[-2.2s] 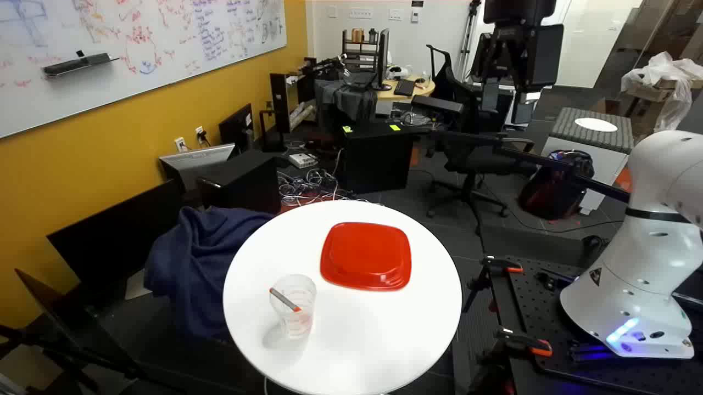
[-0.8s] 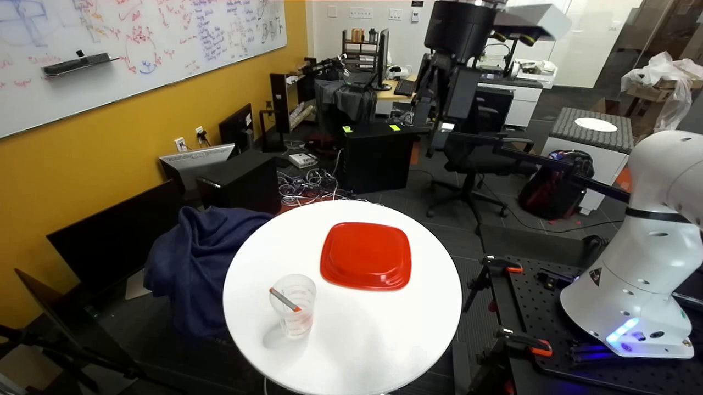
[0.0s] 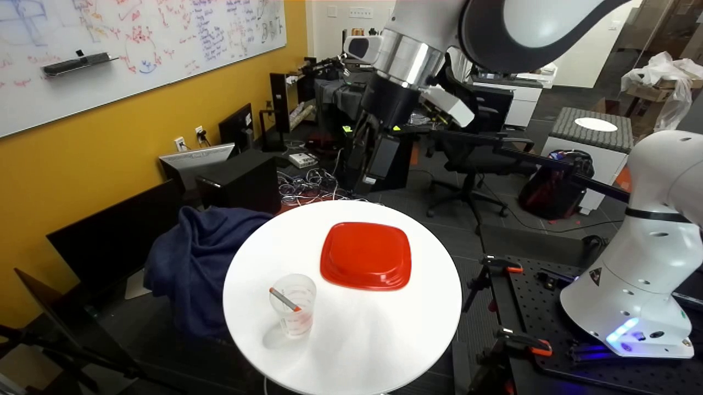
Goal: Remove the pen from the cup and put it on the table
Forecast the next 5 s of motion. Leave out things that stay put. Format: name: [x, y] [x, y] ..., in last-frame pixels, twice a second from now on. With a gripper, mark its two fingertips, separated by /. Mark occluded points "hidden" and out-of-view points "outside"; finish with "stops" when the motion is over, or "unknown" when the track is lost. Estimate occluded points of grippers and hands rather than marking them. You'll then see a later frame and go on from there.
gripper: [351, 166]/[359, 191] [336, 193]/[341, 220] [320, 214]/[324, 244] [304, 229]/[305, 261] [302, 235]/[302, 267] [305, 239]/[305, 271] [308, 253]/[308, 277] [298, 256]/[296, 281] [285, 265]/[283, 285] [282, 271]/[279, 289] [281, 276]/[278, 293]

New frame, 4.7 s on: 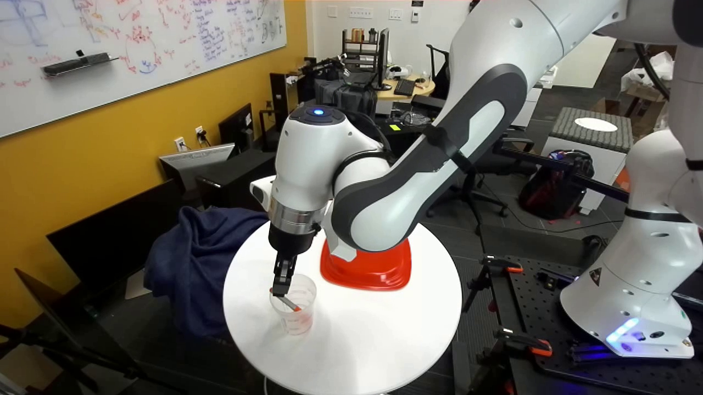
gray pen with orange cap: [288, 304] [288, 304] [288, 304] [287, 302] [284, 303] [283, 306] [284, 305] [287, 297] [282, 289] [283, 277] [284, 263]
gripper: [281, 274]/[278, 293] [281, 277]/[279, 292] [284, 282]/[281, 297] [282, 285]/[279, 299] [277, 293]/[275, 299] [275, 299]/[274, 304] [279, 300]/[278, 305] [278, 288]/[277, 293] [274, 279]/[273, 285] [275, 268]/[273, 274] [276, 252]/[274, 258]

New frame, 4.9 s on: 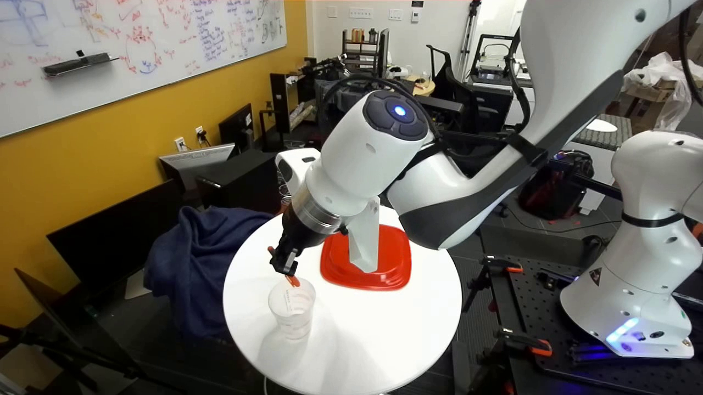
gray pen with orange cap: [283, 267] [287, 254] [300, 252] [312, 260] [326, 272] [345, 293] [359, 309] [354, 316] [350, 303] [360, 309] [362, 316]
gripper: [276, 257]/[274, 262] [280, 243]/[278, 248] [294, 241]/[292, 246] [307, 247]/[304, 251] [319, 257]/[316, 261] [339, 276]/[336, 279] [358, 289]/[355, 293] [348, 293]/[345, 296] [343, 279]/[339, 282] [350, 285]/[347, 287] [356, 287]/[354, 289]

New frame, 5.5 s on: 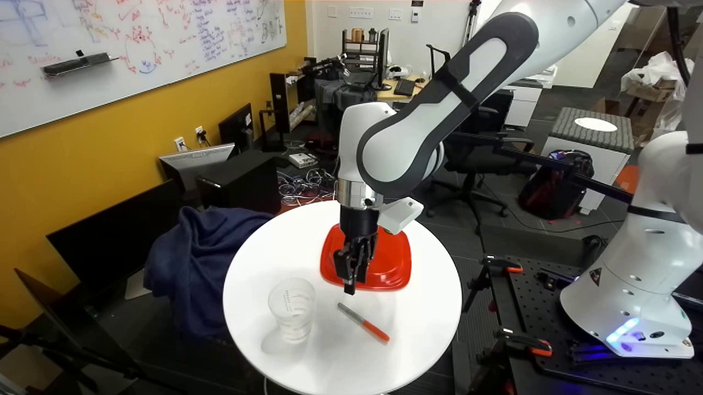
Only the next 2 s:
gripper: [360, 281]/[350, 291] [363, 271]/[343, 290] [363, 270]/[343, 290] [366, 254]/[343, 276] [365, 232]/[342, 253]

